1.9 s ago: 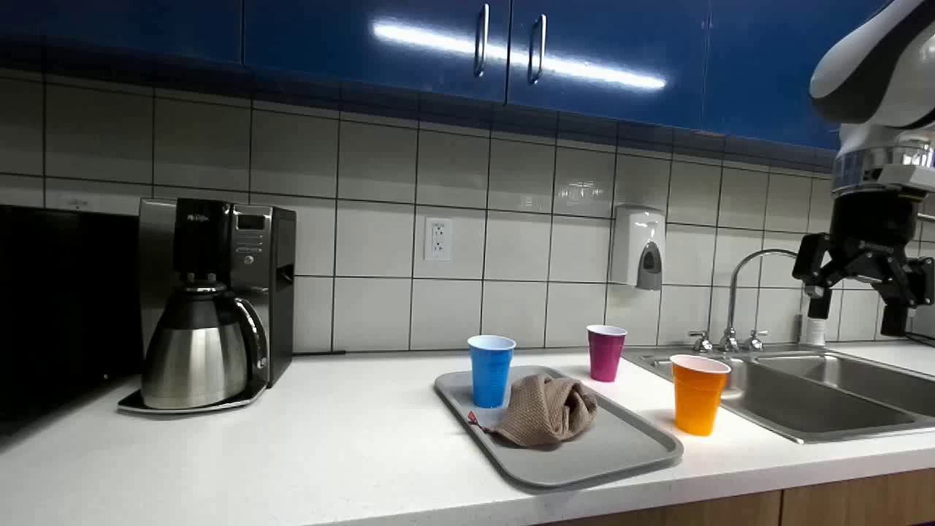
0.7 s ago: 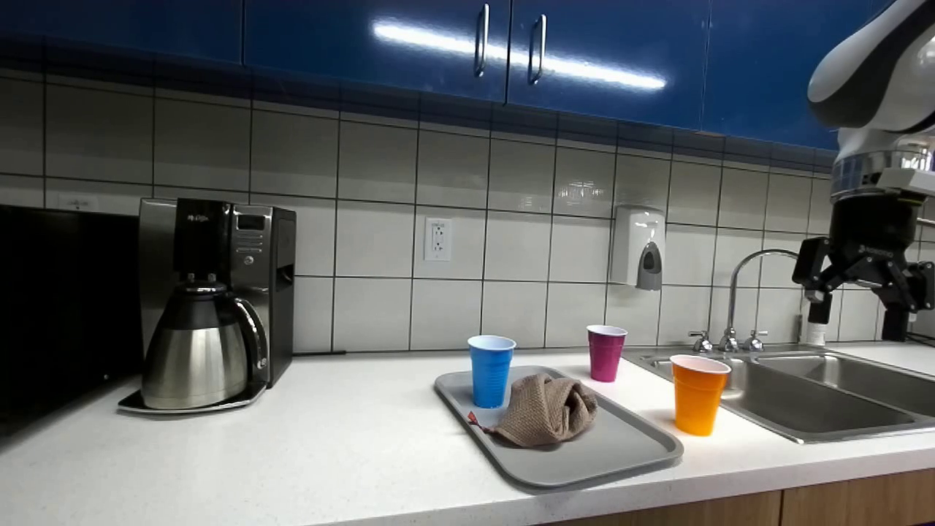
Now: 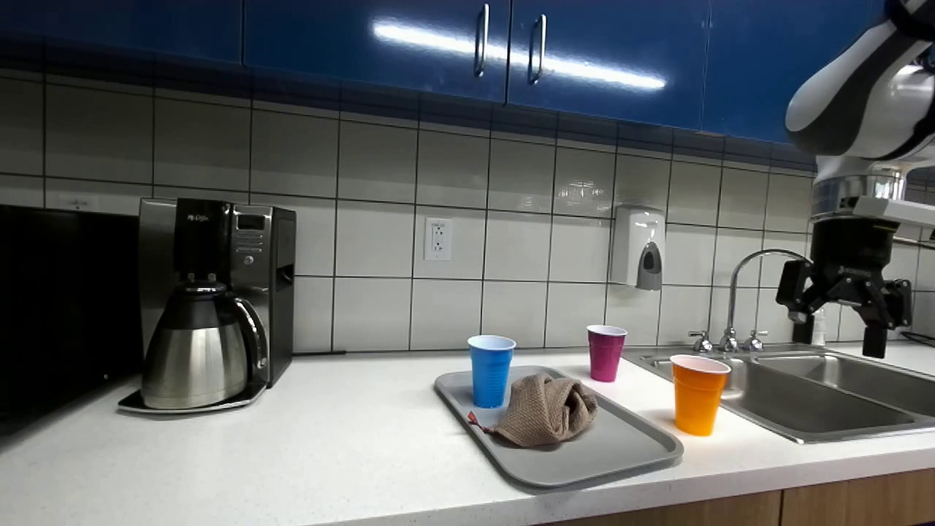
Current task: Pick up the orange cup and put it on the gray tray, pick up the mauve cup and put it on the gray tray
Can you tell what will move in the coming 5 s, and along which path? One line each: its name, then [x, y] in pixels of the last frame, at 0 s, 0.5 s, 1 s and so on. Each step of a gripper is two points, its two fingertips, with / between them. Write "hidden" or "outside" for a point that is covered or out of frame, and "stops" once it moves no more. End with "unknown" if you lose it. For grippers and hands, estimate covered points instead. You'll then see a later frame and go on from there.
gripper: [869, 356]/[807, 345] [842, 370]/[785, 363] [805, 371]/[755, 370] [771, 362]/[726, 363] [744, 354]/[702, 356] [718, 359]/[676, 361] [709, 372]/[665, 374] [706, 376]/[663, 378] [693, 383]/[673, 383] [683, 382]/[681, 382] [680, 369]/[679, 369]

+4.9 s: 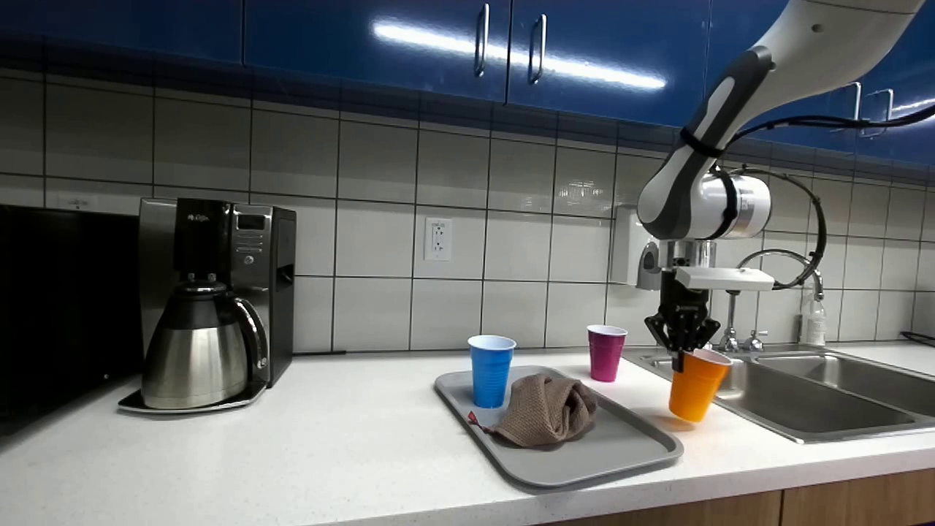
orange cup: [697, 384] [688, 371] [669, 374] [662, 387] [662, 399] [657, 405] [653, 404] stops
gripper: [680, 371]/[679, 371] [673, 359]/[671, 359] [653, 362]/[652, 362] [646, 374]/[645, 374] [648, 386]/[646, 386] [642, 393]/[641, 393] [638, 392]/[637, 392] [638, 396]/[636, 396] [646, 394]/[629, 403] [653, 379]/[618, 395] [649, 361]/[612, 374]

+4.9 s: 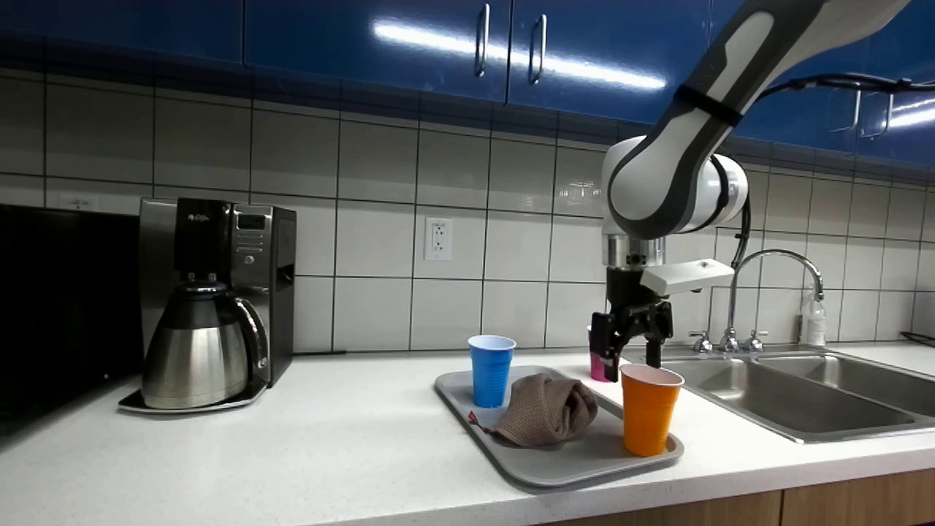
gripper: [650, 366]/[614, 380] [646, 346]/[607, 355] [646, 325]/[606, 329] [645, 324]/[605, 328] [645, 324]/[605, 328] [644, 324]/[604, 329] [628, 321]/[589, 324] [614, 315]/[575, 317] [609, 316]/[572, 318] [603, 324]/[567, 326] [599, 325]/[564, 327]

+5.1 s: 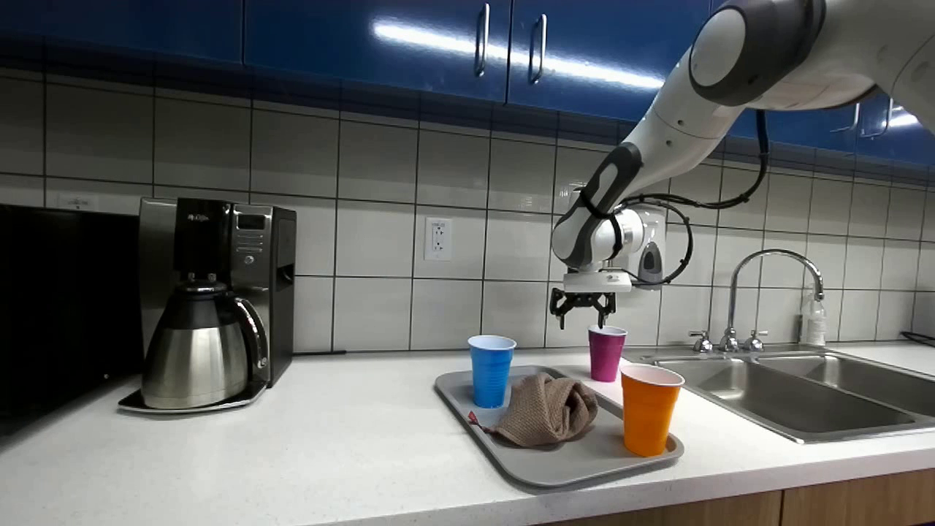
mauve cup: [605, 352] [605, 352] [605, 352] [605, 352] [604, 352] [603, 348] [603, 342] [602, 336] [594, 336] [578, 337] [573, 346]
gripper: [599, 326]/[564, 328] [601, 331]/[566, 333] [602, 334]/[567, 336] [598, 338]/[572, 339] [588, 340]/[583, 340] [592, 337]/[591, 337] [590, 326]/[588, 326] [586, 320]/[584, 320] [578, 322]/[577, 322] [560, 324]/[559, 324] [556, 332]/[555, 333]

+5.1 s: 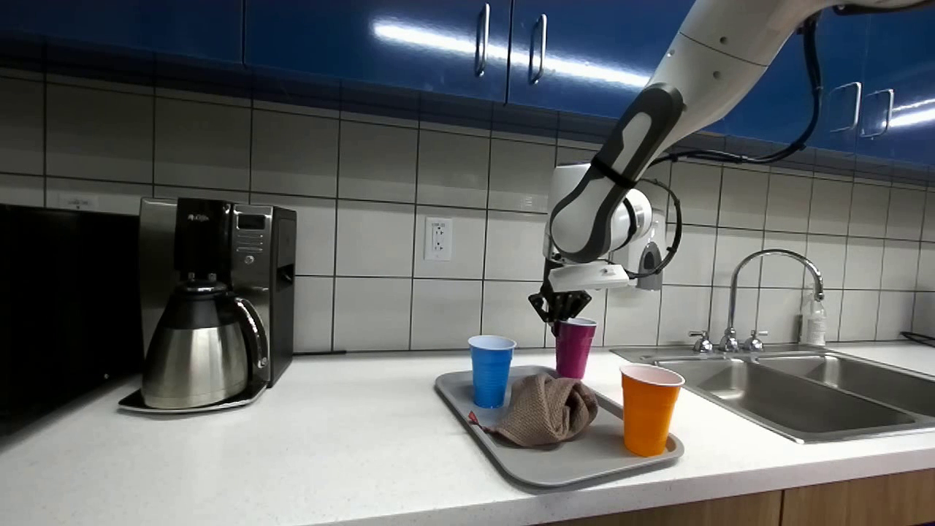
mauve cup: [573, 348] [565, 352] [555, 350] stops
gripper: [556, 334]/[554, 334] [548, 336]/[546, 336] [539, 334]/[537, 334] [538, 340]/[536, 340] [550, 339]/[527, 341] [556, 331]/[518, 334] [551, 312]/[514, 314] stops

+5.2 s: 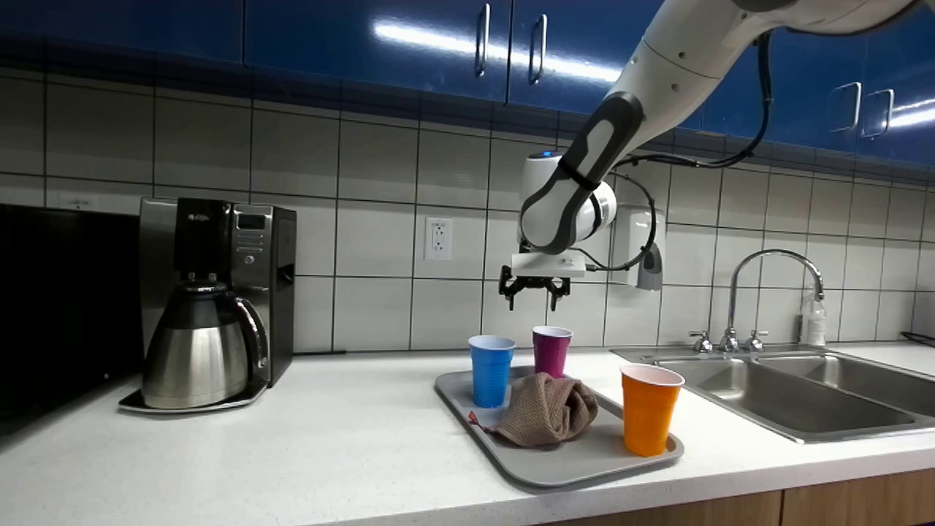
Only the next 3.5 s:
gripper: [550, 308]/[513, 309] [553, 304]/[516, 304] [563, 300]/[524, 300] [577, 306]/[537, 304] [596, 305]/[556, 303] [618, 314]/[577, 313] [635, 308]/[595, 307] [660, 316]/[619, 317]

